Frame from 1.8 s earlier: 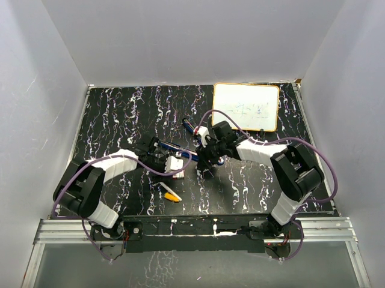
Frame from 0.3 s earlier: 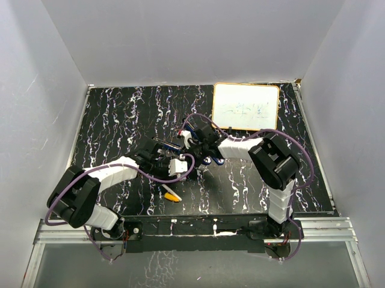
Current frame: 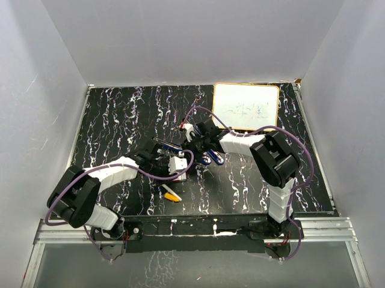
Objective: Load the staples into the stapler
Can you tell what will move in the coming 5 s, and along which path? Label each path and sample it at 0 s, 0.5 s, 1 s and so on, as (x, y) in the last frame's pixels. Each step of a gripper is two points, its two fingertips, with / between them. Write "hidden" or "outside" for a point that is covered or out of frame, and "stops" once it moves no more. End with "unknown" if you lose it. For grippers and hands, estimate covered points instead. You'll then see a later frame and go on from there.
robot's right gripper: (181, 165)/(184, 162) (186, 168)/(190, 164) (186, 170)/(190, 166) (185, 171)/(188, 167) (186, 170)/(188, 168) (187, 169)/(188, 168) (189, 168)/(189, 167) stops

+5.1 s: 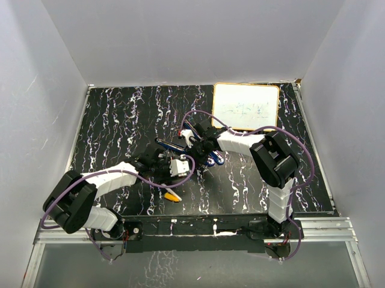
red and white staple box sleeve: hidden hidden (174, 173) (171, 173) (169, 173) stops
robot's left gripper: (169, 171)/(170, 179) (167, 171)/(168, 179) (163, 170)/(164, 178) (161, 169)/(162, 180) (157, 173)/(160, 185) (151, 159)/(159, 171) (141, 137)/(156, 149) (139, 137)/(155, 148) (139, 136)/(155, 148) (139, 136)/(155, 148) (144, 140)/(159, 154)
robot's right gripper: (191, 169)/(192, 168) (192, 168)/(192, 167) (193, 167)/(193, 166) (192, 166)/(193, 164) (190, 165)/(193, 161) (187, 165)/(191, 158) (184, 171)/(188, 164) (187, 173)/(190, 166) (188, 172)/(192, 166) (188, 171)/(192, 166) (187, 168)/(190, 162)

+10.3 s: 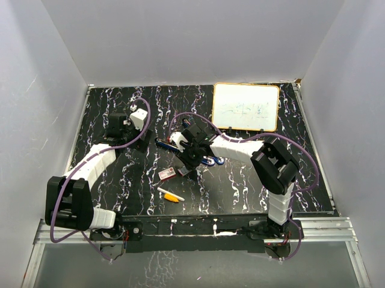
robot's right gripper: (188, 169)/(190, 165) (188, 170)/(190, 166) (188, 170)/(191, 165) (190, 168)/(193, 163) (191, 166)/(194, 161) (193, 164)/(195, 159) stops

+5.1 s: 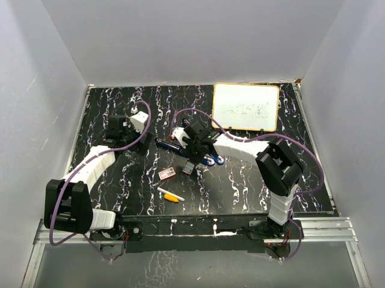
inner tray of staples: (189, 167) (187, 170) (185, 172) (184, 172) (185, 171) (185, 171) (183, 171) stops
silver staple strip: (189, 167) (187, 169) (185, 172) (184, 171) (185, 170) (185, 170) (183, 171) stops
robot's right gripper: (192, 161)/(193, 159) (190, 163)/(191, 161) (187, 169)/(188, 167) (186, 167)/(188, 163) (186, 166)/(188, 161) (186, 167)/(188, 162) (186, 166)/(187, 164) (185, 166)/(186, 164) (183, 167)/(184, 164) stops

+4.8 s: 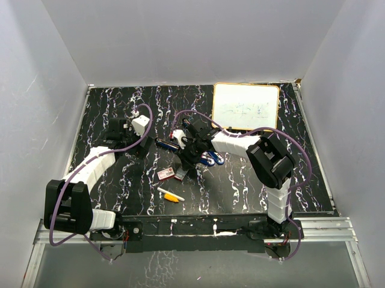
silver staple strip: (182, 172) (182, 172) (182, 172) (182, 172) (191, 174) (192, 181) stops
robot's right gripper: (183, 169)/(186, 165) (182, 170)/(185, 166) (183, 166)/(184, 165) (180, 165)/(181, 163) (183, 170)/(183, 169) (191, 179)/(193, 174) (194, 178)/(195, 173) (196, 181)/(197, 176) (194, 175)/(196, 170) (194, 172)/(196, 167) (198, 179)/(200, 171)

